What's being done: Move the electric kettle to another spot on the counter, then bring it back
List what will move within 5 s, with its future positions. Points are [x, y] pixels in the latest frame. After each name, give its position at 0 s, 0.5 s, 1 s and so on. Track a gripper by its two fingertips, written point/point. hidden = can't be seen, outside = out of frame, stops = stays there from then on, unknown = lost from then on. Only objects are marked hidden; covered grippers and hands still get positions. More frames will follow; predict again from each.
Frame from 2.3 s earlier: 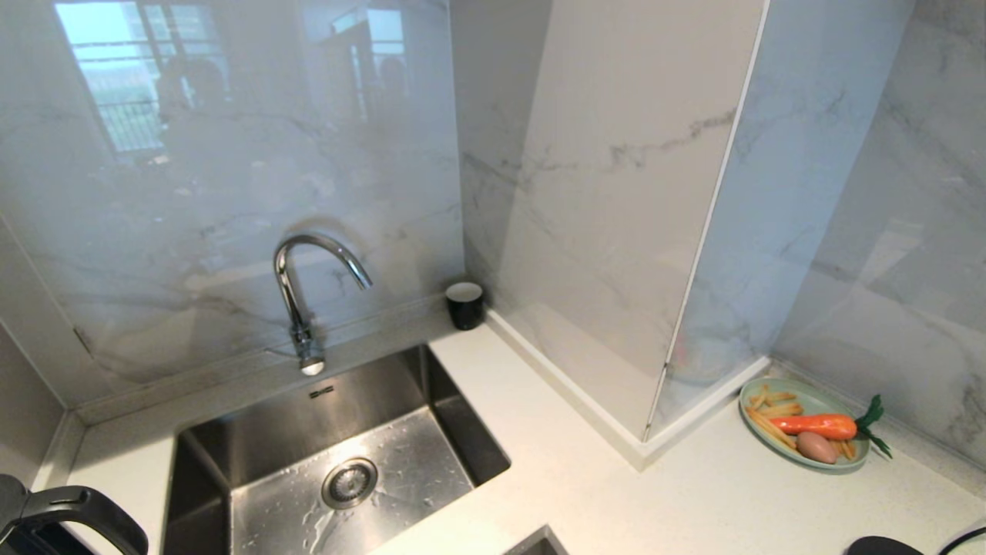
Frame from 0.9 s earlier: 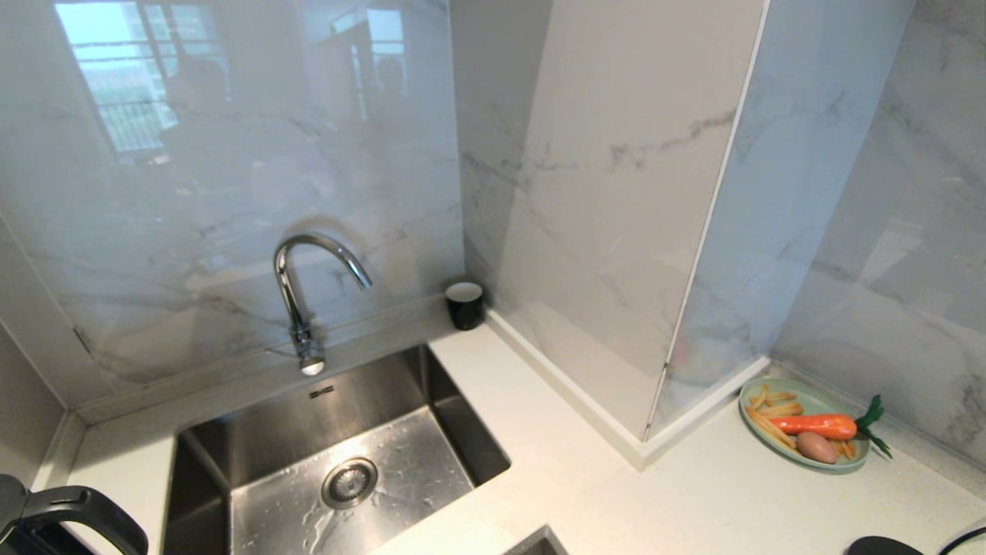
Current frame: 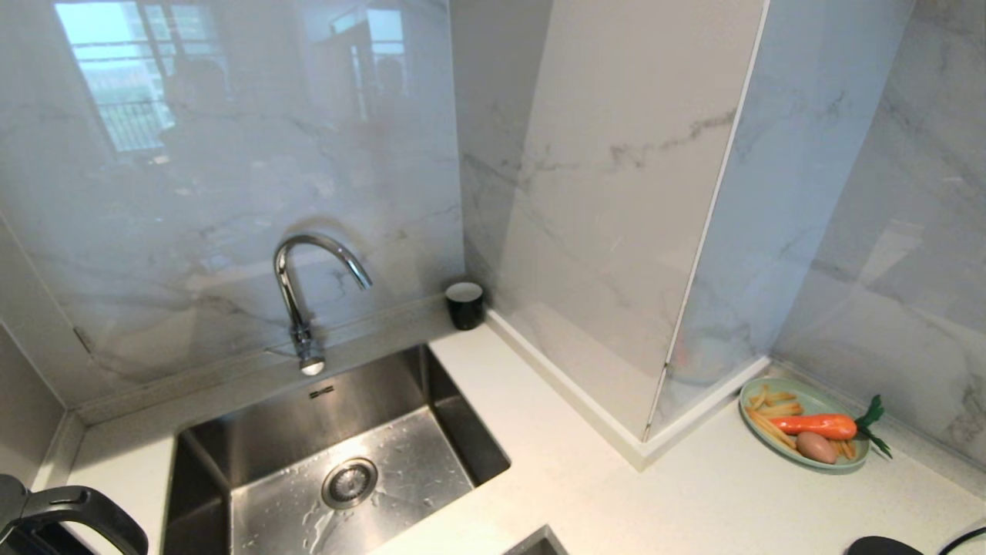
black electric kettle: [56, 537] [55, 536] [54, 535] [51, 532] [51, 532] [51, 532] [57, 524] [79, 497] [102, 469] [117, 450] [117, 450]
round black kettle base: [890, 550] [890, 550] [890, 550] [895, 549] [895, 549] [895, 549] [888, 541] [861, 512] [833, 483] [815, 464] [815, 464]

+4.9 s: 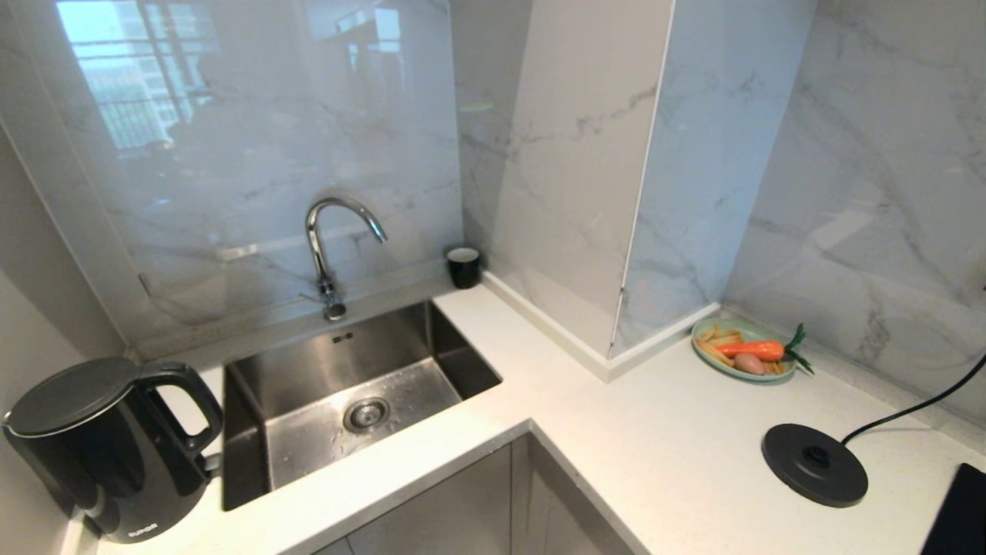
robot's left gripper: outside outside [146, 360]/[150, 358] [239, 380]/[242, 378] [234, 394]/[237, 393] [211, 403]/[222, 399] [183, 416]/[238, 392] [181, 409]/[250, 378] [174, 408]/[248, 376] [181, 400]/[254, 369] [184, 394]/[255, 363]

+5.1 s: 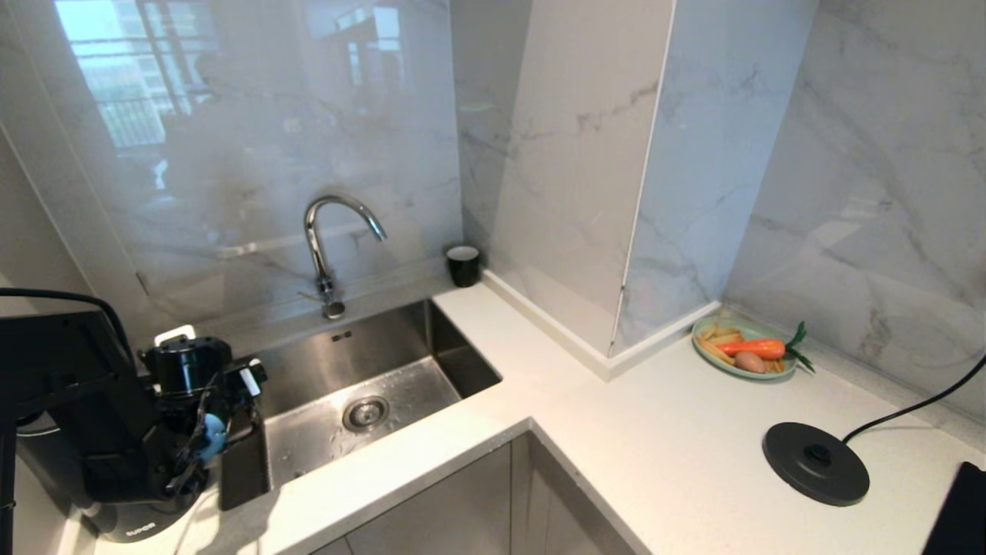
black electric kettle: [119, 449] [122, 443] [126, 440] [130, 437] [131, 435] [131, 432] [133, 423] [135, 412] [158, 413] [182, 426] [210, 443]
robot's left gripper: [184, 393]/[255, 362] [191, 381]/[249, 356] [205, 374]/[221, 368] [205, 370]/[221, 364] [203, 368]/[219, 361] [202, 362]/[218, 356] [207, 355]/[223, 349] [208, 346]/[225, 340] [247, 340]/[265, 335] [281, 360]/[299, 357] [315, 380]/[334, 379]

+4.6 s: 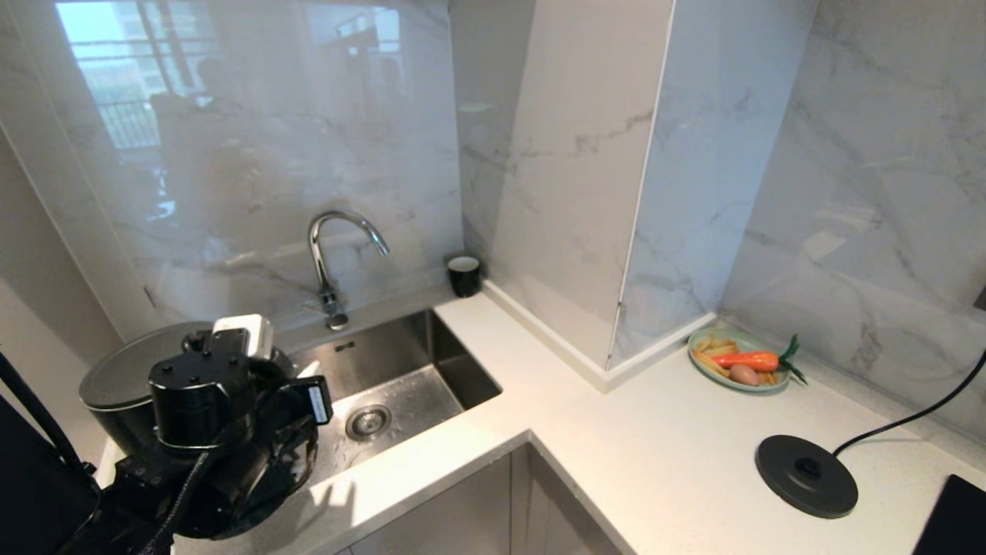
black electric kettle: [186, 429] [212, 447] [224, 464] [231, 474] [231, 473] [231, 472] [230, 472] [229, 472] [231, 473] [233, 468] [243, 455]
round black kettle base: [806, 476] [806, 476] [806, 476] [770, 468] [661, 444] [553, 420] [457, 416] [373, 430] [345, 435] [331, 470] [330, 473]
robot's left gripper: [292, 365]/[310, 362] [320, 382]/[338, 381] [334, 400]/[353, 400] [344, 411]/[364, 412] [343, 406]/[363, 407] [343, 404]/[362, 405] [341, 403]/[361, 404] [342, 403]/[361, 404] [340, 406]/[360, 407] [341, 405]/[361, 406] [342, 387]/[363, 387]

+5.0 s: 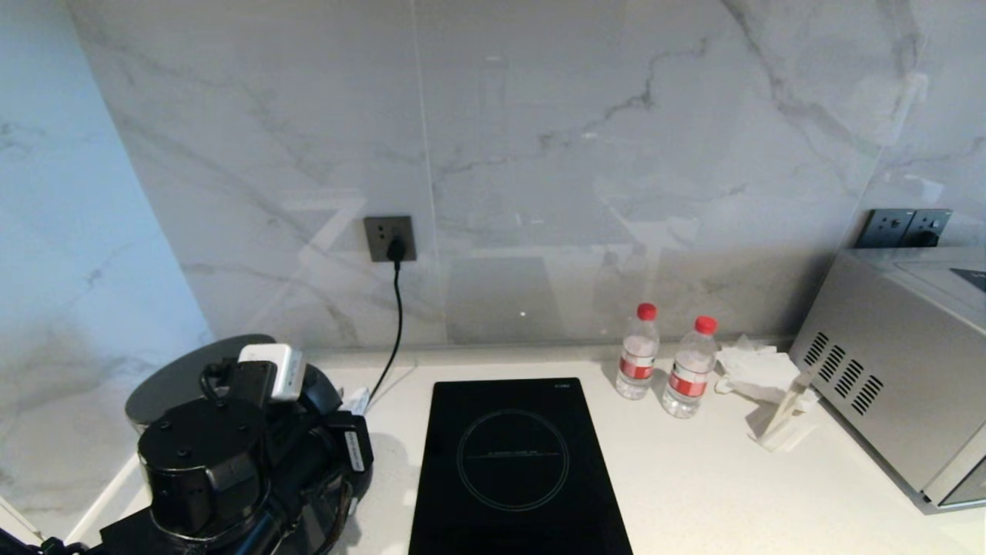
black electric kettle: [243, 455] [280, 426] [303, 416] [311, 419] [311, 421] [308, 426] [303, 427] [292, 427] [282, 428] [275, 429] [270, 429]
round black kettle base: [330, 473] [330, 473] [330, 473] [330, 473] [330, 473] [328, 473] [325, 473] [316, 473] [309, 473] [303, 473] [299, 473]
robot's left gripper: [342, 387]/[363, 387] [366, 363]/[386, 362] [375, 353]/[393, 352] [377, 361]/[393, 359] [369, 369]/[384, 367] [366, 375]/[381, 373] [357, 376]/[389, 373] [337, 391]/[392, 389] [329, 403]/[393, 401] [320, 417]/[388, 411] [311, 427]/[381, 420]

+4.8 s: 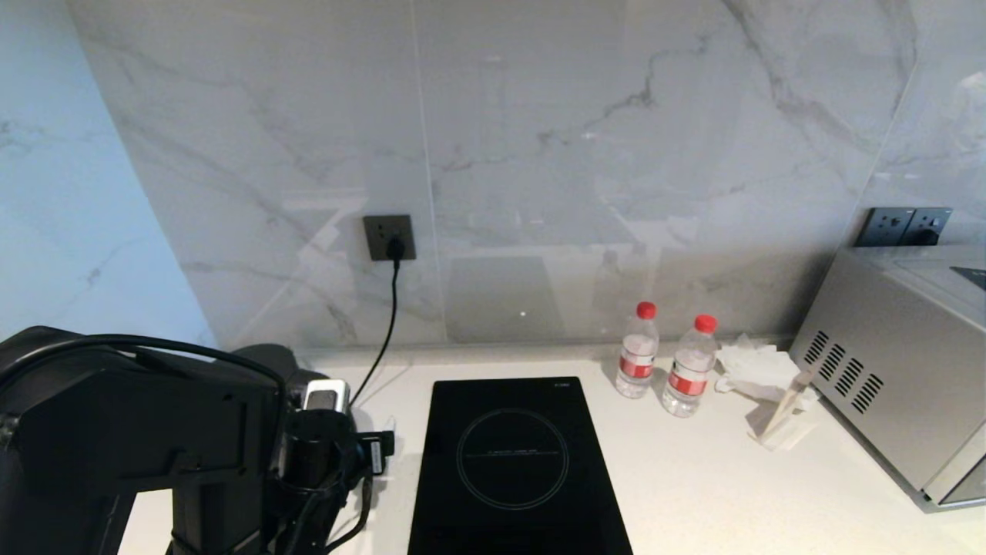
black electric kettle: [271, 429] [268, 429] [268, 429] [268, 429] [268, 429] [268, 429] [275, 416] [285, 395] stops
round black kettle base: [300, 473] [297, 473] [297, 473] [297, 473] [297, 473] [297, 473] [303, 461] [311, 439] stops
robot's left gripper: [316, 423]/[385, 417] [304, 434]/[377, 426] [304, 446]/[377, 437] [285, 470]/[363, 460] [282, 472]/[361, 463] [284, 466]/[363, 457] [285, 460]/[364, 451] [302, 448]/[378, 441] [337, 454]/[411, 453] [373, 446]/[441, 451] [385, 434]/[450, 438]

